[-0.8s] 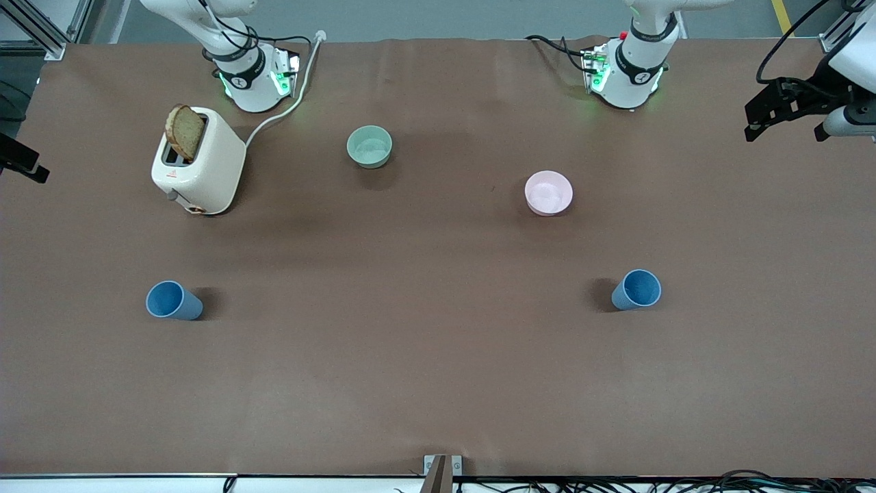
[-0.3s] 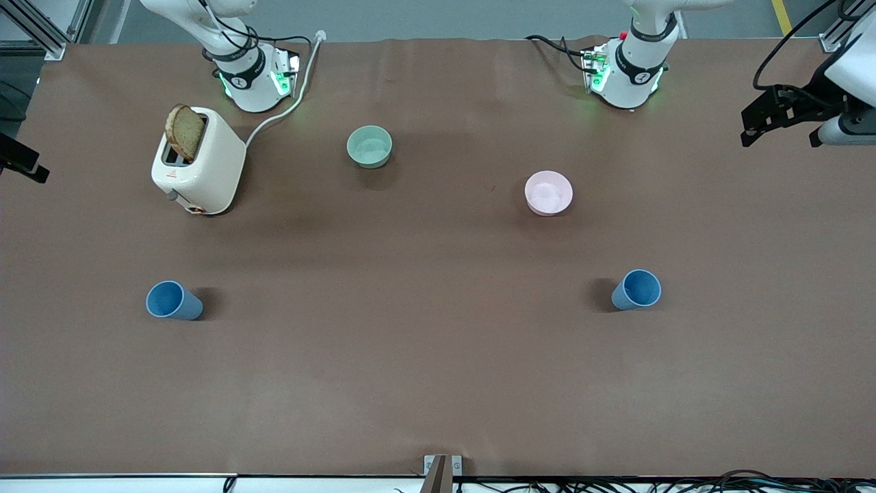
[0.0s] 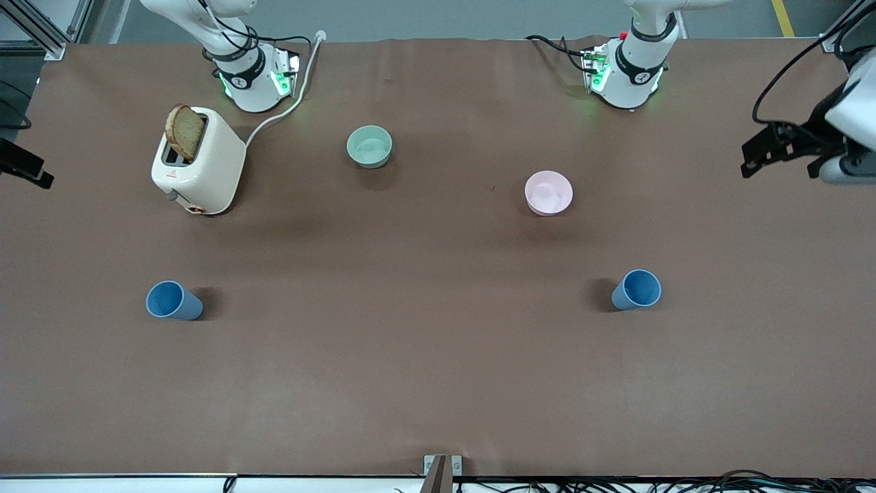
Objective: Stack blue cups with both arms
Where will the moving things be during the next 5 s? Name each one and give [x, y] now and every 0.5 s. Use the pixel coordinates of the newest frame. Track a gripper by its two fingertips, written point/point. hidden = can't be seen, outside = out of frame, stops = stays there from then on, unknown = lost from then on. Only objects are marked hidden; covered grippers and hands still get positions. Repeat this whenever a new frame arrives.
blue cup: [174, 301] [174, 301] [174, 301] [173, 302] [170, 304] [168, 306] [165, 303] [244, 291] [325, 273] [388, 254] [437, 242]
blue cup: [637, 290] [637, 290] [637, 290] [624, 289] [583, 285] [542, 282] [472, 262] [443, 255] stops
robot's left gripper: [746, 173]/[807, 173] [701, 262]/[749, 258] [655, 289]/[694, 284] [641, 290]/[661, 287] [651, 295]/[652, 295] [583, 288]/[585, 288] [472, 254]/[473, 253] [454, 251]/[457, 250] [469, 275]/[494, 264] [634, 266]/[682, 249] [729, 210]/[787, 199]
robot's right gripper: outside/[49, 183] [60, 269]/[109, 269] [110, 295]/[151, 296] [131, 300]/[169, 301] [151, 304]/[169, 304] [158, 306]/[160, 306] [138, 305]/[140, 305] [221, 295]/[223, 296] [332, 259]/[333, 259] [393, 234]/[395, 234] [421, 244]/[423, 244]

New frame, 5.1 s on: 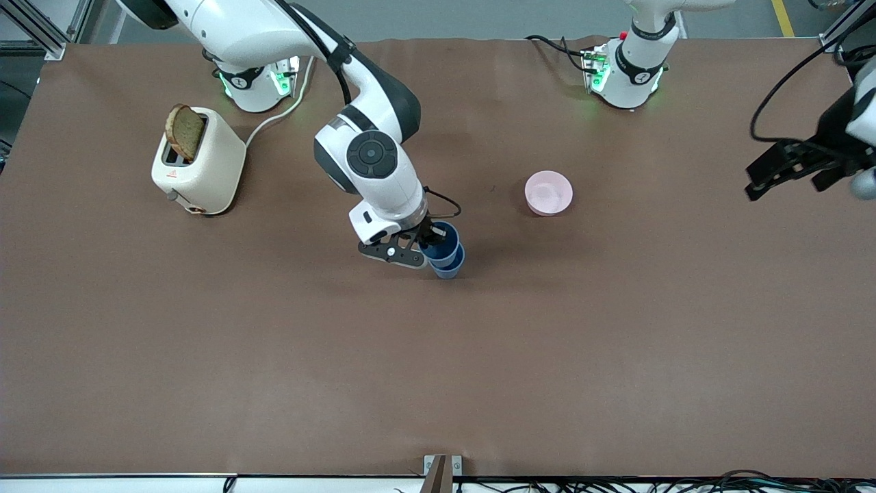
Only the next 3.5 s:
robot's left gripper: [753, 195]/[814, 186] [763, 177]/[826, 176] [755, 144]/[817, 144] [728, 140]/[789, 140] [723, 140]/[783, 140] [727, 141]/[788, 141] stops
robot's right gripper: [424, 245]/[426, 245] [426, 244]/[428, 244] [426, 247]/[428, 247] [425, 248]/[427, 249] [422, 246]/[434, 248] [373, 252]/[408, 262] [151, 231]/[199, 252] [9, 185]/[66, 198]

